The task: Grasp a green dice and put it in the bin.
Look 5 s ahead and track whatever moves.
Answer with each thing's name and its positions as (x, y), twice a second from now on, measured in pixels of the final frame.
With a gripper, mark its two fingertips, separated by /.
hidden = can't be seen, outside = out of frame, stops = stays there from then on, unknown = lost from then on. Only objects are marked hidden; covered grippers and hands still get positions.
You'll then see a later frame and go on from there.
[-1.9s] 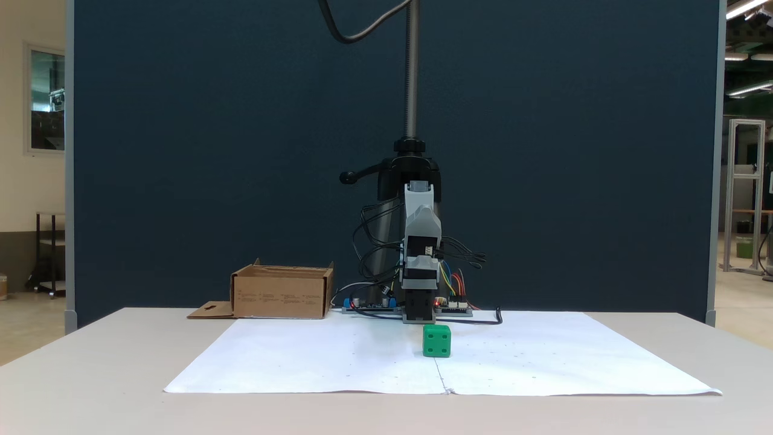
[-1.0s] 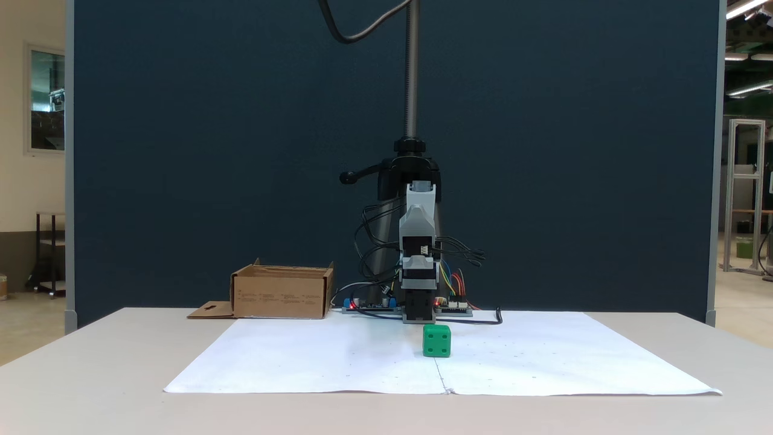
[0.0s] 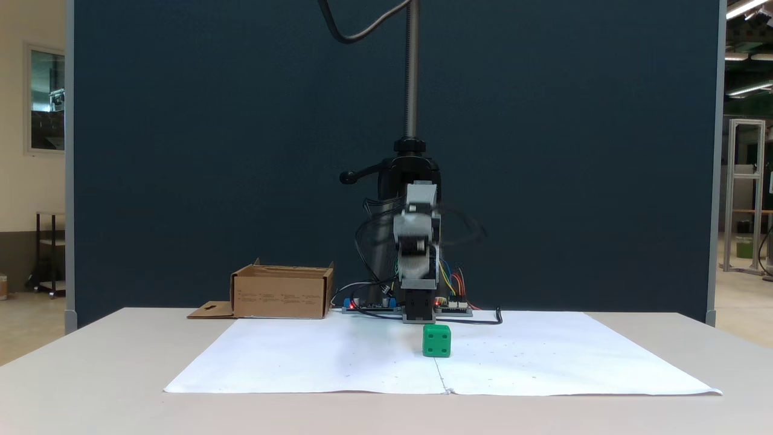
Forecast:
green dice: (437, 341) (437, 341) (437, 341) (437, 341) (437, 341) (437, 341) (437, 341) (437, 341) (437, 341) (396, 295) (327, 238)
gripper: (414, 158)/(413, 199) (434, 175)/(430, 216) (437, 253)/(431, 276) (440, 281)/(433, 302) (454, 305)/(444, 321) (459, 321)/(447, 334) (459, 341)/(447, 351) (458, 352)/(446, 359) (455, 359)/(448, 363) (397, 301)/(398, 313) (279, 179)/(285, 200)

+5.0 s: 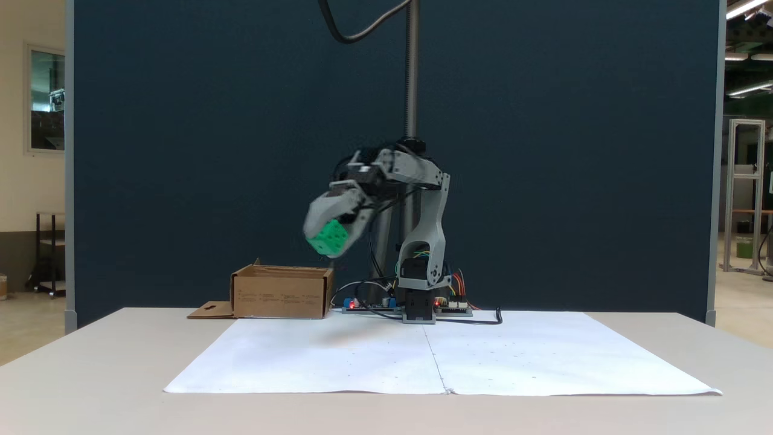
green dice: (327, 238) (284, 220) (280, 257) hidden hidden hidden hidden hidden hidden hidden hidden
gripper: (279, 179)/(285, 200) (242, 173)/(248, 189) (242, 223)/(247, 236) (240, 226)/(249, 244) (227, 143)/(234, 171) (301, 80)/(297, 119) (416, 107)/(411, 152) (426, 195)/(422, 236) (425, 222)/(424, 262) (424, 195)/(423, 232) (425, 173)/(425, 205)

